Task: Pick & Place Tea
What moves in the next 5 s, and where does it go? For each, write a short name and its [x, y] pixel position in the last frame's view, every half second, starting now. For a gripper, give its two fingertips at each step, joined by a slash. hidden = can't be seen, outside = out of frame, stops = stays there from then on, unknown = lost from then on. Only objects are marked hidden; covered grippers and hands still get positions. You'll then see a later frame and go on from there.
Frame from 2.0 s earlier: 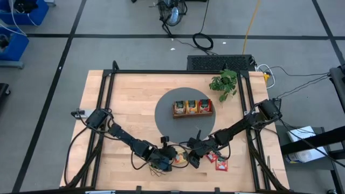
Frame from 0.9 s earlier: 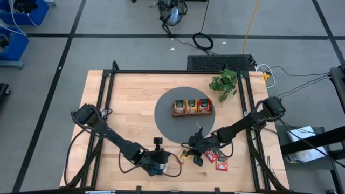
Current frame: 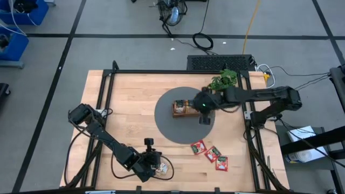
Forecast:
robot's left gripper: [162, 152]/[162, 153] [162, 153]/[162, 154] [161, 153]/[161, 154] [161, 152]/[161, 153] [159, 154]/[159, 155] [161, 145]/[161, 145] [160, 147]/[160, 147] stops
robot's right gripper: [197, 108]/[197, 108] [197, 104]/[197, 104] [192, 103]/[192, 103] [192, 104]/[192, 101] [188, 133]/[188, 130] [184, 138]/[184, 138] [195, 118]/[195, 118] [210, 105]/[210, 105] [217, 105]/[217, 105] [212, 108]/[212, 108] [210, 111]/[210, 111]

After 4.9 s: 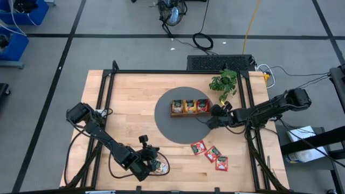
gray tea bag: [157, 165] [157, 165] [157, 165] [157, 165] [163, 162] [166, 159] [168, 158] [169, 158] [170, 158] [171, 157] [172, 156]
gray tea bag: [161, 168] [161, 168] [161, 168] [162, 168] [165, 165] [163, 160] hidden hidden hidden hidden hidden
robot's left gripper: [160, 148]/[160, 148] [156, 156]/[157, 157] [155, 177]/[155, 177] [155, 173]/[155, 174] [157, 167]/[157, 168] [160, 155]/[160, 155] [162, 151]/[162, 152] [164, 165]/[164, 165] [168, 163]/[168, 164] [167, 160]/[167, 160] [167, 159]/[167, 160]
robot's right gripper: [210, 111]/[210, 111] [208, 121]/[208, 121] [191, 145]/[191, 145] [177, 144]/[177, 144] [177, 146]/[177, 146] [177, 146]/[177, 146] [177, 146]/[177, 146] [178, 145]/[178, 145] [173, 150]/[173, 150] [172, 146]/[172, 145] [181, 149]/[182, 145]

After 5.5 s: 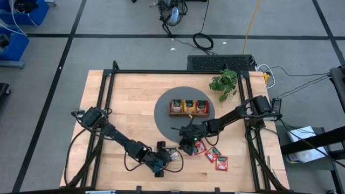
gray tea bag: [174, 155] [175, 154] [177, 154] [176, 155] hidden hidden hidden hidden [176, 107] stops
robot's left gripper: [168, 159]/[168, 159] [170, 157]/[170, 158] [171, 156]/[171, 157] [170, 158]/[170, 159] [161, 168]/[160, 169] [161, 166]/[161, 166] [161, 165]/[161, 166] [161, 165]/[161, 166] [161, 165]/[161, 166] [162, 165]/[161, 166] [169, 167]/[169, 168]
robot's right gripper: [178, 148]/[178, 145] [179, 150]/[180, 146] [179, 153]/[179, 151] [178, 154]/[178, 154] [175, 137]/[175, 137] [176, 108]/[176, 108] [176, 108]/[176, 108] [176, 111]/[176, 110] [176, 107]/[178, 103] [185, 125]/[185, 122] [202, 150]/[202, 150]

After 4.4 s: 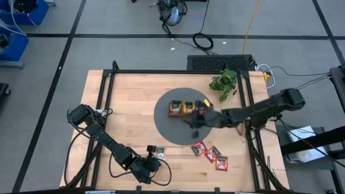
red tea bag: [199, 149] [199, 149] [199, 149] [199, 149] [198, 149] [193, 149] [190, 150] [191, 151] stops
robot's left gripper: [161, 165]/[161, 165] [167, 166]/[167, 167] [179, 156]/[178, 157] [175, 158]/[175, 159] [175, 160]/[175, 161] [177, 164]/[177, 165] [182, 162]/[181, 163] [183, 154]/[183, 155] [185, 151]/[185, 152] [185, 150]/[185, 151] [186, 161]/[186, 162]
robot's right gripper: [180, 117]/[181, 113] [200, 147]/[200, 147] [208, 160]/[208, 160] [206, 157]/[206, 157] [200, 150]/[200, 150] [192, 152]/[192, 152] [192, 148]/[192, 148] [194, 147]/[194, 147] [194, 151]/[194, 151] [194, 147]/[194, 147] [196, 143]/[196, 143]

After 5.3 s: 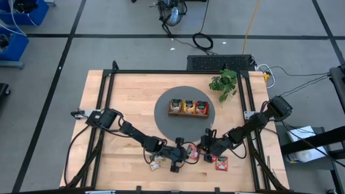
red tea bag: [193, 153] [194, 156] [195, 157] [195, 157] [195, 157] [197, 157] stops
robot's right gripper: [197, 148]/[197, 148] [199, 158]/[199, 158] [200, 163]/[200, 163] [197, 154]/[197, 154] [199, 150]/[199, 150] [200, 152]/[200, 152] [204, 151]/[204, 150] [206, 156]/[206, 155] [206, 157]/[207, 155] [201, 157]/[202, 155] [201, 154]/[201, 154]

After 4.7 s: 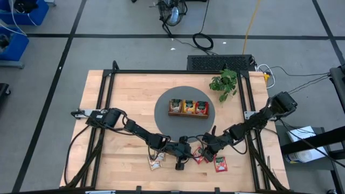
red tea bag: [199, 156] [198, 155] [200, 141] [201, 125] [197, 106] hidden hidden hidden [202, 108] stops
robot's left gripper: [189, 156]/[189, 157] [190, 157]/[189, 158] [177, 165]/[177, 165] [177, 167]/[177, 168] [177, 168]/[177, 169] [177, 168]/[177, 169] [177, 168]/[176, 168] [177, 167]/[176, 168] [177, 165]/[177, 166] [174, 158]/[174, 159] [166, 150]/[166, 151]
robot's right gripper: [201, 156]/[202, 154] [201, 155]/[201, 155] [201, 156]/[201, 156] [206, 123]/[206, 123] [205, 107]/[205, 107] [203, 107]/[203, 107] [202, 109]/[202, 109] [201, 110]/[201, 107] [196, 104]/[197, 100] [192, 140]/[192, 139] [193, 141]/[193, 141]

